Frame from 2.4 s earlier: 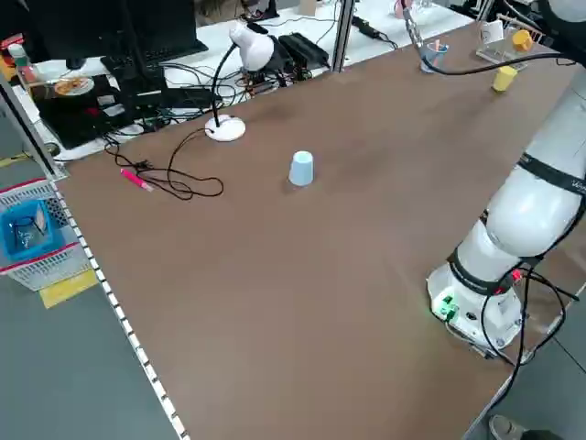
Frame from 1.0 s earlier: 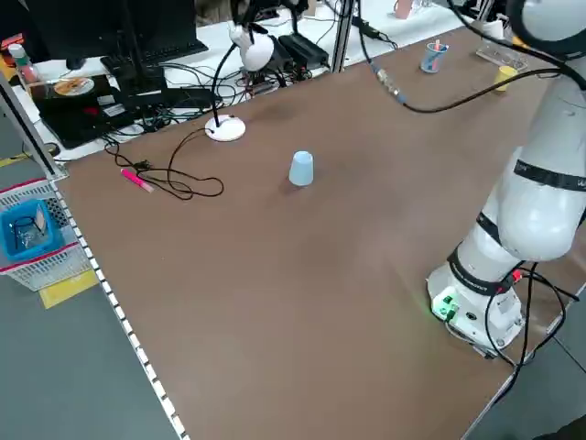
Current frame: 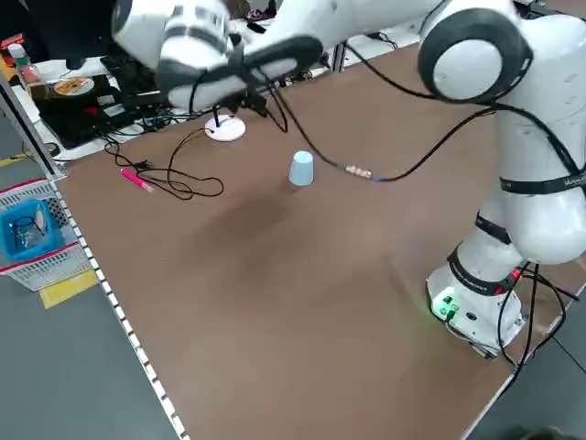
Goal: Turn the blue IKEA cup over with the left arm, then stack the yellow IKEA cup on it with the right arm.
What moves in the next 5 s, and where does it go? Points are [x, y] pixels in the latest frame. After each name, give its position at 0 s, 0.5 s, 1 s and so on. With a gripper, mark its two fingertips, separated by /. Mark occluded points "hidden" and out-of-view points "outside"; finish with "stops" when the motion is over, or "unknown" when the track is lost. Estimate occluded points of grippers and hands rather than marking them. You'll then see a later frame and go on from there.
light blue plastic cup: [301, 169] [301, 169] [301, 169] [301, 169] [301, 169] [301, 169] [302, 169] [303, 163] [301, 150] [300, 137] [309, 120]
left gripper: [266, 115]/[246, 94] [277, 134]/[257, 114] [288, 152]/[268, 134] [299, 170]/[279, 153] [301, 174]/[284, 157] [304, 178]/[288, 160] [309, 177]/[294, 163] [311, 171]/[297, 159] [309, 158]/[296, 146] [307, 145]/[294, 133] [316, 126]/[304, 113]

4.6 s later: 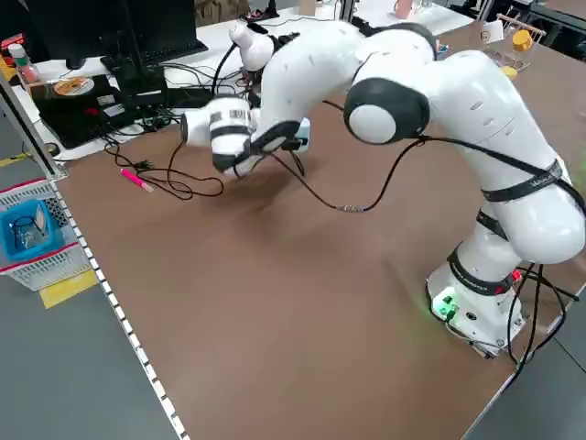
light blue plastic cup: [299, 135] [311, 116] [325, 98] [341, 82] [362, 73] [389, 74] [402, 84] [416, 94] [419, 99] [423, 104] [427, 109]
left gripper: [307, 142]/[294, 130] [318, 122]/[306, 109] [333, 105]/[321, 91] [350, 88]/[338, 74] [371, 79]/[359, 64] [396, 82]/[387, 64] [407, 93]/[403, 74] [418, 104]/[419, 84] [421, 108]/[423, 90] [424, 113]/[426, 95] [427, 117]/[429, 100]

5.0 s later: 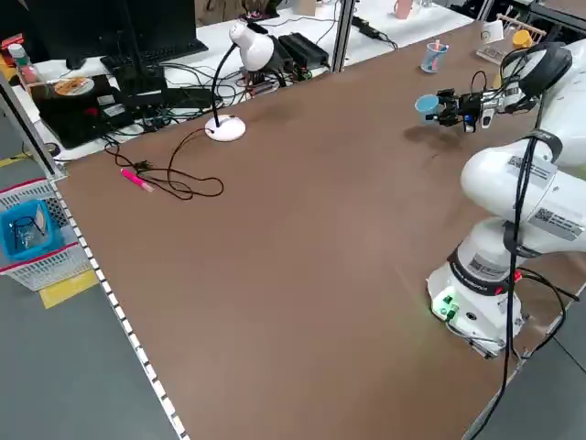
left gripper: [427, 117]/[429, 100] [427, 118]/[429, 99] [427, 119]/[429, 99] [430, 115]/[430, 93] [439, 92]/[437, 68] [449, 69]/[445, 43] outside outside outside outside outside

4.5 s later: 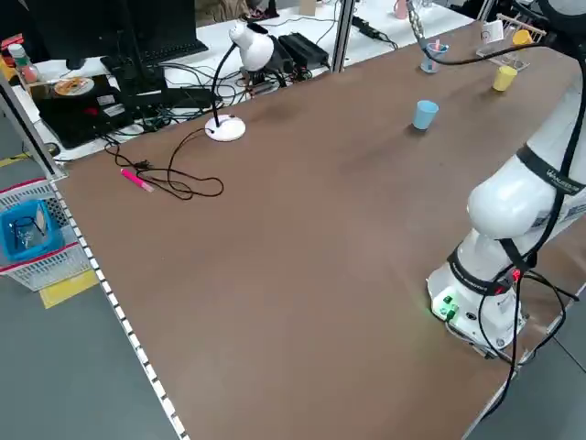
right gripper: outside outside [522, 42]/[537, 45] [517, 48]/[532, 49] [511, 56]/[522, 57] [508, 63]/[515, 64] [507, 64]/[512, 66] [505, 65]/[510, 67] stops

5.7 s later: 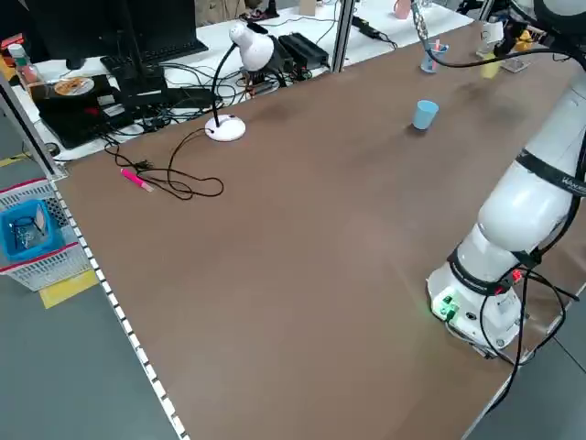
yellow plastic cup: [492, 65] [478, 59] [465, 52] [453, 54] [442, 68] [436, 77] [433, 83] [431, 89] [429, 98] [426, 108] [426, 110]
right gripper: [495, 56]/[499, 57] [483, 49]/[487, 50] [471, 42]/[476, 43] [460, 43]/[464, 45] [449, 58]/[453, 59] [443, 67]/[447, 69] [441, 74]/[445, 76] [439, 81]/[444, 83] [435, 86]/[444, 87] [431, 90]/[446, 90] [429, 86]/[447, 87]

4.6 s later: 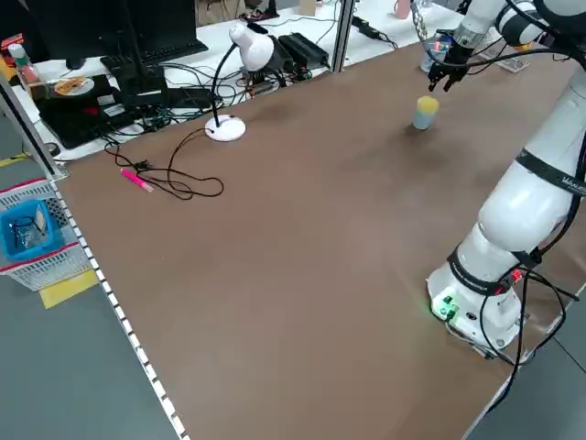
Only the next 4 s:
right gripper: [430, 91]/[446, 91] [428, 85]/[447, 86] [429, 77]/[451, 78] [444, 58]/[465, 58] [458, 40]/[479, 39] [466, 28]/[487, 27] outside outside outside

